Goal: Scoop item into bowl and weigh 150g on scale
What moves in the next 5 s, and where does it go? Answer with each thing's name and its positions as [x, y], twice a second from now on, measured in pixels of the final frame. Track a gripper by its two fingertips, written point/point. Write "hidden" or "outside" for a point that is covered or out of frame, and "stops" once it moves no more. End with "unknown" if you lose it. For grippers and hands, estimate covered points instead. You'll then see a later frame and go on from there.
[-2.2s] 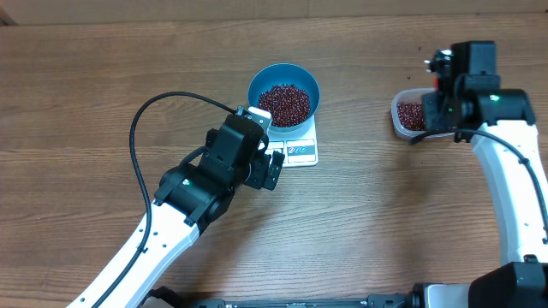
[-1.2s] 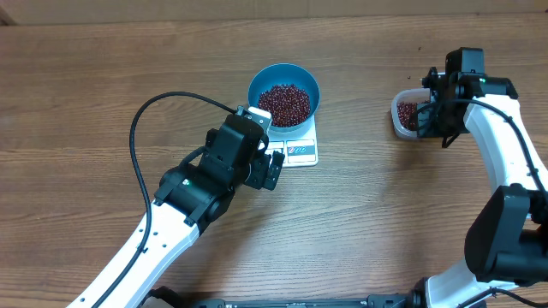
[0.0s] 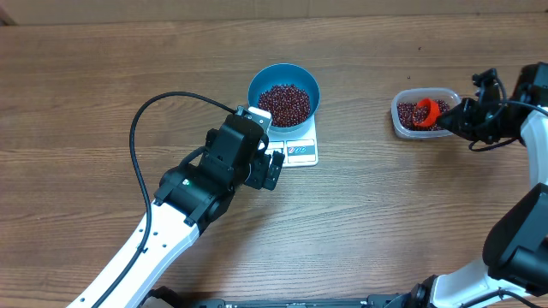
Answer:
red scoop with blue handle tip: [431, 115] [432, 109] [404, 94] [356, 82] [329, 82] [313, 82] stops
robot's right gripper: [440, 122]/[440, 122] [442, 125]/[442, 125] [425, 96]/[425, 96] [350, 88]/[350, 88] [323, 93]/[323, 93] stops

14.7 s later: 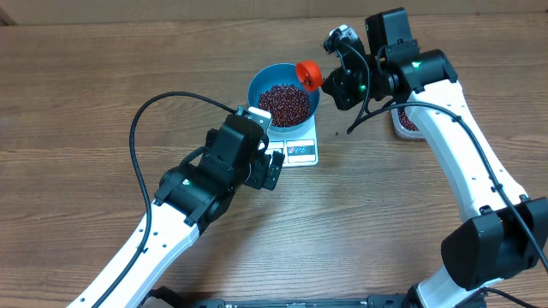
red scoop with blue handle tip: [314, 77] [315, 76] [314, 77] [313, 77] [313, 77] [309, 85] [305, 87] [307, 85] [309, 83] [306, 83] [367, 77]
robot's right gripper: [327, 87]/[327, 87] [328, 86]/[328, 86] [327, 87]/[327, 87] [326, 87]/[326, 87] [326, 87]/[326, 87] [324, 92]/[324, 92] [320, 95]/[320, 95] [323, 92]/[323, 92] [324, 91]/[324, 91] [320, 92]/[320, 92] [369, 71]/[369, 71]

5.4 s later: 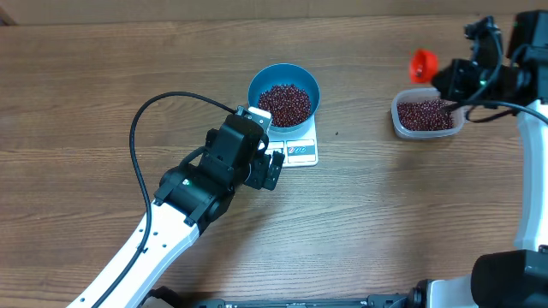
red scoop with blue handle tip: [428, 69] [457, 91] [456, 83] [435, 98] [418, 109] [413, 117] [415, 124] stops
robot's right gripper: [435, 83]/[435, 83] [463, 101]/[463, 101] [461, 97]/[461, 97] [439, 99]/[439, 99] [412, 110]/[431, 120] [403, 112]/[440, 131] [413, 128]/[453, 146] [419, 128]/[460, 144] [413, 124]/[457, 128] [416, 119]/[460, 120] [416, 114]/[461, 115]

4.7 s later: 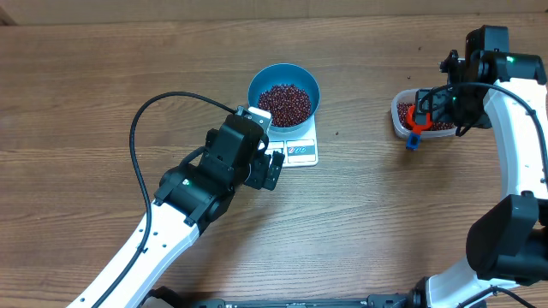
robot's left gripper: [232, 141]/[275, 156] [232, 141]/[275, 156] [232, 141]/[276, 156] [232, 141]/[275, 157] [217, 157]/[261, 171] [193, 165]/[237, 175] [150, 159]/[198, 161] [140, 173]/[187, 171] [146, 180]/[193, 181] stops

